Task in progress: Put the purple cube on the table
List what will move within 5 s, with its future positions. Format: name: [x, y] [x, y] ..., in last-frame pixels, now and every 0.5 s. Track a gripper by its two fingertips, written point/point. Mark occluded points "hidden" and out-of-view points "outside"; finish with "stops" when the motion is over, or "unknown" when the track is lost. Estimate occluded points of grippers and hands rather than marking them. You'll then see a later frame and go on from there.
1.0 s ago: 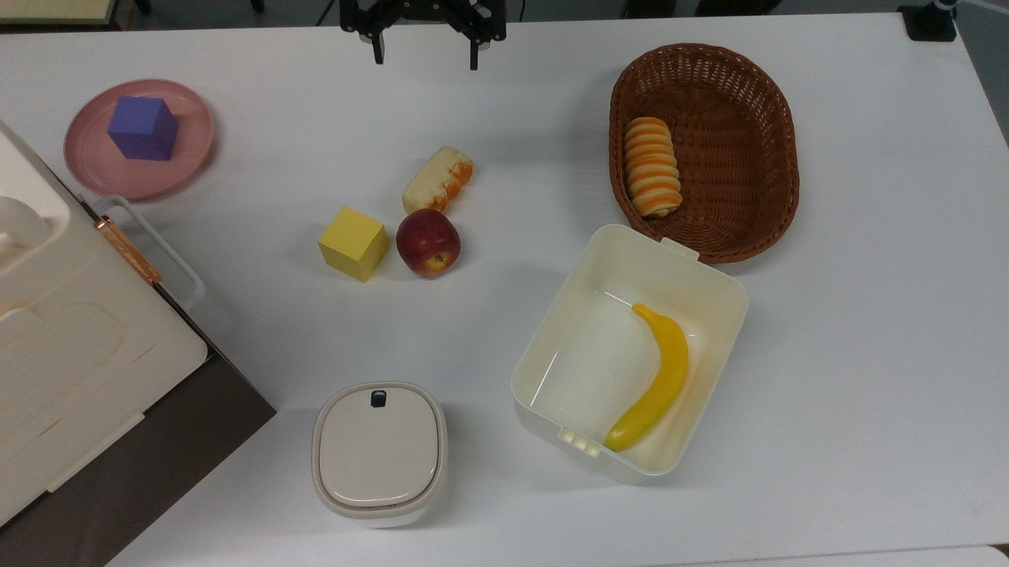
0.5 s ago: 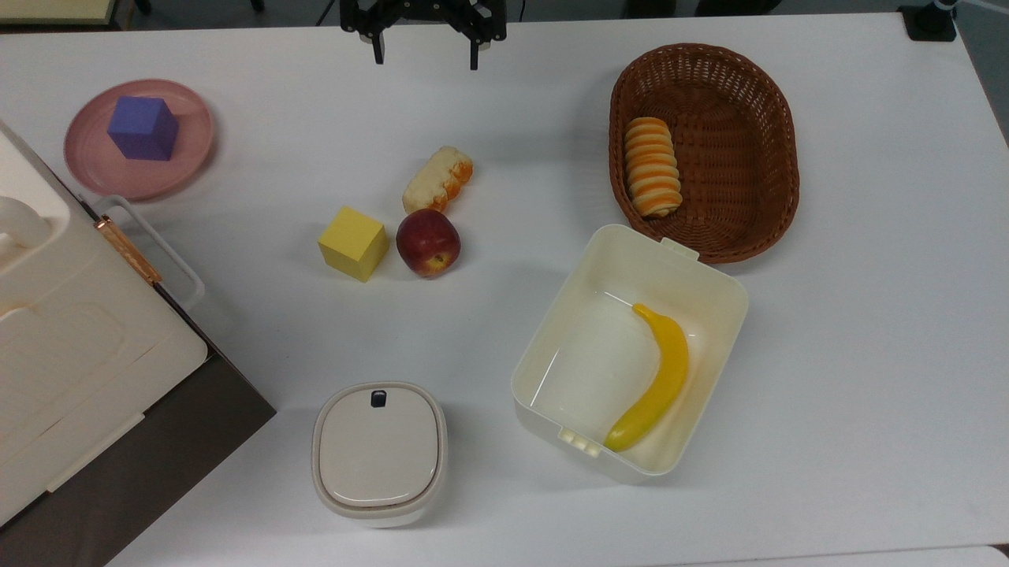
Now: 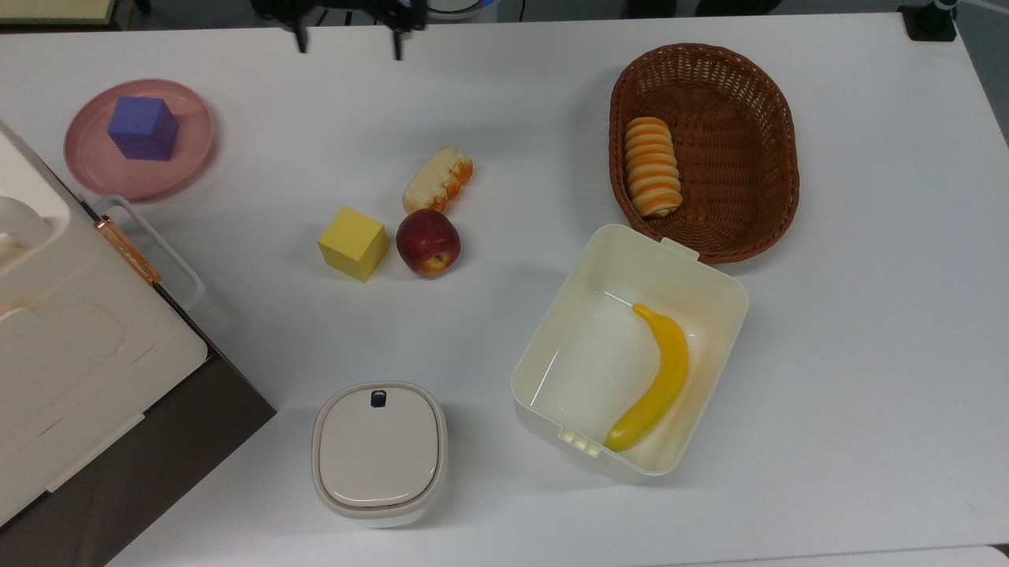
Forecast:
purple cube: [143, 129] [143, 129] [143, 129] [143, 129] [143, 129] [143, 129] [137, 132] [178, 159] [271, 190] [290, 218] [295, 213]
black robot gripper: [303, 52]/[397, 60] [170, 28]/[262, 36] outside [80, 66]/[154, 71] [97, 89]/[168, 94] [108, 124]/[179, 133] [103, 131]/[165, 146] [145, 157]/[205, 176] [238, 194]/[298, 207] [310, 207]/[390, 215] [354, 184]/[440, 188]

